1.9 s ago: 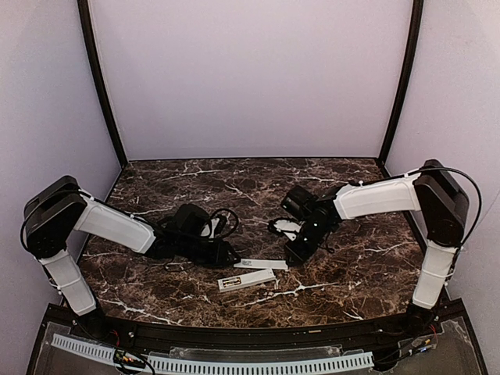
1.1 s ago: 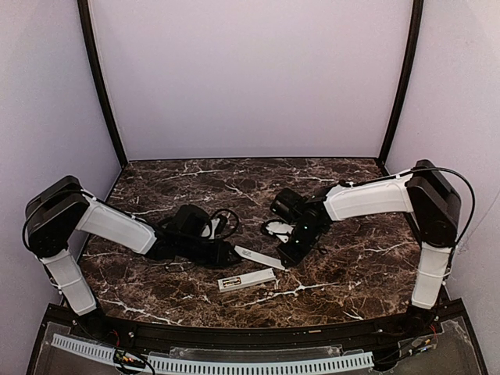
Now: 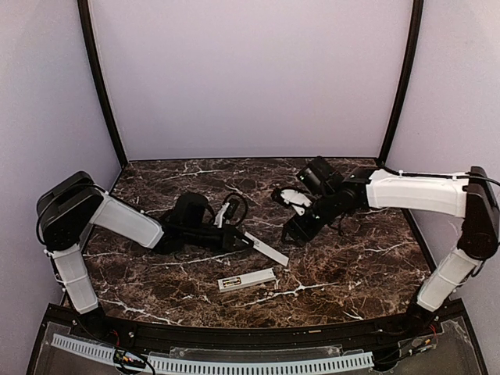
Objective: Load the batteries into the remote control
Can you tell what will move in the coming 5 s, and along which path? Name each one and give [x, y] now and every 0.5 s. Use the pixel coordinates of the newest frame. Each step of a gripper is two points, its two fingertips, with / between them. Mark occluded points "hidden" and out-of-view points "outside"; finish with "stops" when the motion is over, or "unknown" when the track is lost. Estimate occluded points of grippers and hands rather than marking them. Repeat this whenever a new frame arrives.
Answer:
white battery cover: [266, 248] [274, 234] [277, 241] [272, 236] [271, 178] [267, 152] [265, 159] [265, 183] [262, 206] [259, 219] [264, 211]
left gripper: [252, 246]/[253, 241] [257, 229]/[259, 224] [259, 233]/[260, 228] [254, 230]/[254, 211] [248, 210]/[248, 199] [256, 195]/[256, 190] [259, 193]/[260, 188] [254, 206]/[254, 202] [247, 222]/[248, 218] [243, 234]/[245, 229] [240, 221]/[241, 217]
right gripper: [295, 245]/[283, 237] [288, 227]/[286, 212] [279, 241]/[278, 233] [272, 238]/[270, 233] [271, 179]/[270, 174] [267, 153]/[267, 148] [268, 158]/[268, 154] [278, 176]/[278, 172] [282, 199]/[282, 194] [281, 213]/[281, 208] [287, 208]/[287, 203]

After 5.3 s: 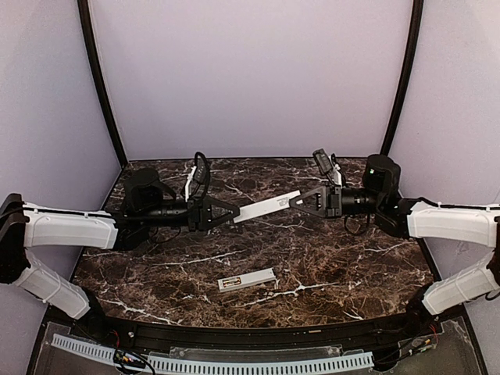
white battery cover: [267, 206] [266, 201] [249, 220] [233, 258] [221, 256] [211, 249] [215, 251] [225, 256] [244, 265] [248, 267] [248, 270]
left gripper: [238, 214]/[239, 209] [240, 206]/[240, 202] [225, 223]/[225, 219] [212, 258]/[212, 255] [200, 257]/[201, 253] [192, 250]/[192, 246] [196, 251]/[196, 247] [205, 254]/[206, 250] [225, 261]/[226, 257] [231, 264]/[232, 260] [231, 267]/[233, 263]
right gripper: [290, 205]/[290, 200] [290, 201]/[290, 196] [293, 208]/[298, 195] [275, 231]/[280, 207] [264, 269]/[264, 258] [261, 284]/[260, 274] [266, 280]/[263, 272] [273, 274]/[268, 269] [270, 279]/[264, 275] [264, 280]/[259, 276] [262, 282]/[259, 277]

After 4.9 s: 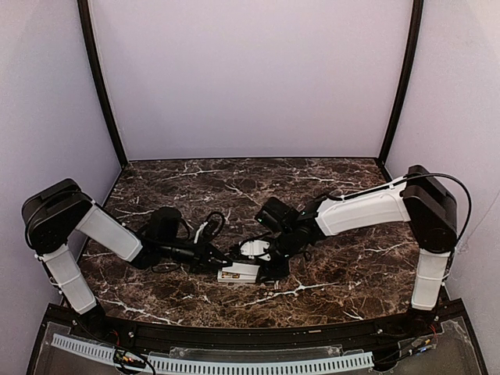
left gripper: [231, 266]/[233, 262] [230, 268]/[232, 264] [227, 271]/[229, 266] [221, 266]/[224, 259] stops
right gripper: [262, 282]/[259, 277] [262, 282]/[259, 277] [262, 282]/[259, 277] [262, 282]/[259, 276] [263, 280]/[259, 275] [263, 279]/[259, 273] [264, 277]/[260, 272] [265, 276]/[260, 270] [266, 274]/[260, 268] stops

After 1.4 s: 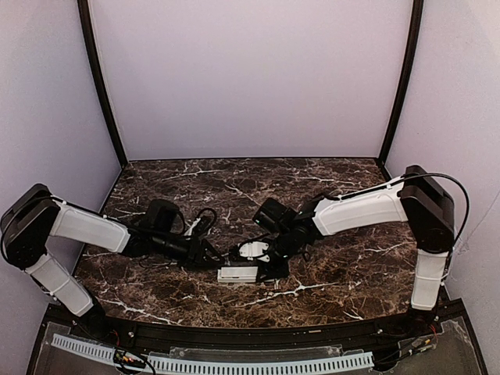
right gripper: [262, 282]/[259, 277] [262, 281]/[259, 275] [263, 279]/[259, 273] [264, 277]/[260, 272] [265, 276]/[260, 270] [266, 274]/[260, 269] [266, 273]/[261, 267] [267, 271]/[261, 266] [268, 270]/[261, 264] stops

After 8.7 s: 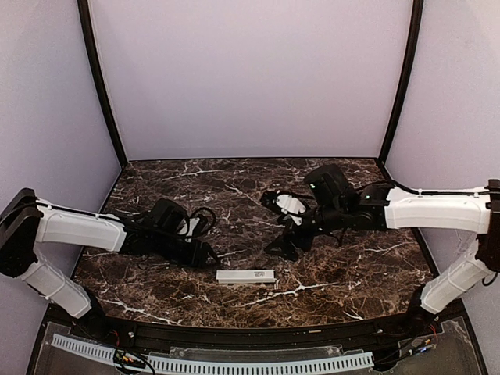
right gripper: [275, 255]/[265, 249] [275, 257]/[264, 251] [274, 259]/[264, 253] [274, 261]/[263, 255] [274, 262]/[263, 256] [273, 264]/[262, 258] [273, 266]/[262, 260] [273, 267]/[261, 262] [273, 269]/[261, 264] stops

